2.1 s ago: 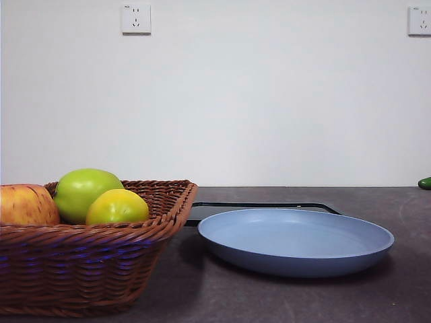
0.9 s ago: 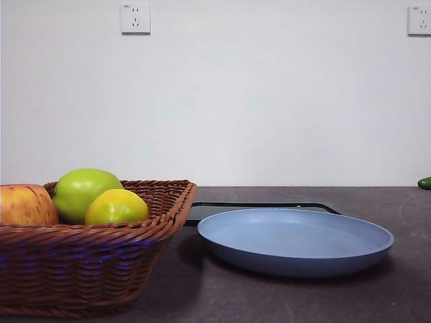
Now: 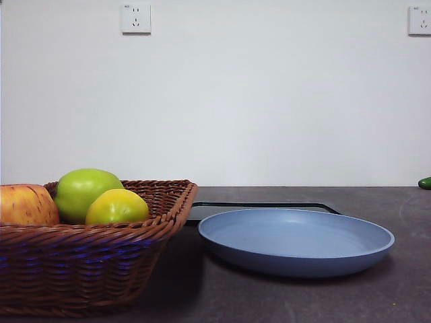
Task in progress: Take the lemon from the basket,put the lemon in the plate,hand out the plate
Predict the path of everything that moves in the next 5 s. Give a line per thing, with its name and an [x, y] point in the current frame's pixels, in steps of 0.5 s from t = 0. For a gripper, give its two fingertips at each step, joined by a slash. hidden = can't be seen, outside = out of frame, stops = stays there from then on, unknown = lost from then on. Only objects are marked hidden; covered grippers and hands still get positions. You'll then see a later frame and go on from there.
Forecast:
yellow lemon: [117, 213] [117, 213] [117, 213] [117, 213] [117, 213] [118, 213] [117, 214] [108, 215] [178, 74] [249, 85] [251, 114]
blue plate: [296, 242] [296, 242] [296, 242] [295, 242] [295, 213] [310, 119] [331, 102] [331, 102] [321, 131] [302, 129] [301, 140]
left gripper: outside [23, 39]/[49, 11] [8, 53]/[49, 15] [7, 54]/[48, 15] [22, 63]/[64, 23] [75, 123]/[121, 82] [95, 213]/[151, 190] [82, 222]/[140, 213] [156, 89]/[206, 63] [222, 99]/[282, 79] [216, 117]/[292, 97]
right gripper: outside [399, 71]/[430, 95] [360, 198]/[401, 215] [350, 232]/[385, 239] [365, 209]/[372, 212] [382, 115]/[388, 118] [405, 94]/[412, 98] [405, 94]/[412, 98] [393, 127]/[399, 130] [389, 131]/[396, 135] [385, 139]/[393, 143]

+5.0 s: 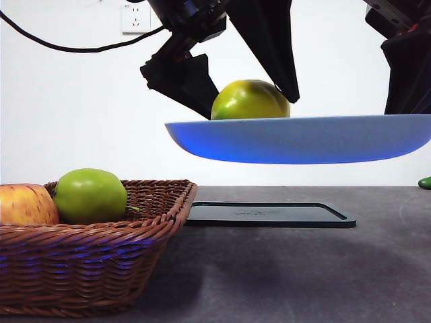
yellow lemon: [251, 112] [257, 155] [248, 164] [248, 191] [244, 192] stops
blue plate: [302, 138] [296, 179] [277, 179] [272, 201] stops
left gripper: [219, 122]/[295, 101] [154, 3]/[220, 15] outside outside outside outside outside [44, 5]/[46, 2] outside outside outside
right gripper: [386, 138]/[393, 141] [374, 173]/[380, 177] [336, 177]/[341, 180] [318, 195]/[332, 203] [331, 154]/[347, 161] [356, 59]/[361, 61] [380, 20]/[383, 24] [402, 28]/[404, 34] [404, 22]/[406, 28] stops

